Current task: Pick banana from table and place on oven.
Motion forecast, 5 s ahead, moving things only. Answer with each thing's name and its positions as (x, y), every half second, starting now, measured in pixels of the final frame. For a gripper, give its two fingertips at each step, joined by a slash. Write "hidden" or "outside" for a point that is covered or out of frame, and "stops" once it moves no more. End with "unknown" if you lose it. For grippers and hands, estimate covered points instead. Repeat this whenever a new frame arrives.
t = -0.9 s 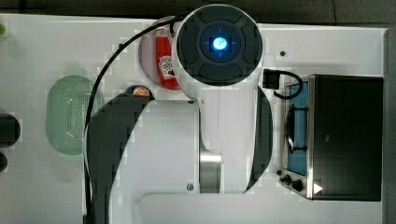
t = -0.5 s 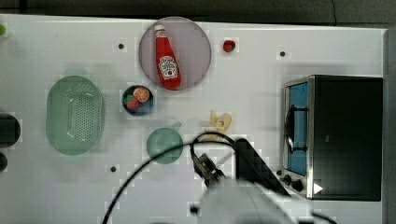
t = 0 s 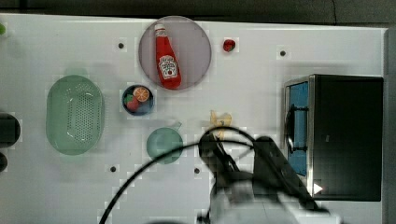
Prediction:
peeled toy banana: (218, 127) hidden hidden (218, 127) (218, 126) (219, 124) (225, 115) (247, 104) (303, 108) (328, 125) (347, 142)
gripper: (243, 187)/(216, 146) (223, 150)/(203, 123) (221, 156)/(205, 133) (230, 141)/(216, 119) (219, 142)/(210, 129) (220, 135)/(215, 126) (222, 129)/(214, 118) (238, 123)/(229, 108) (323, 125)/(313, 112) (377, 147)/(367, 134) (366, 156)/(355, 141)

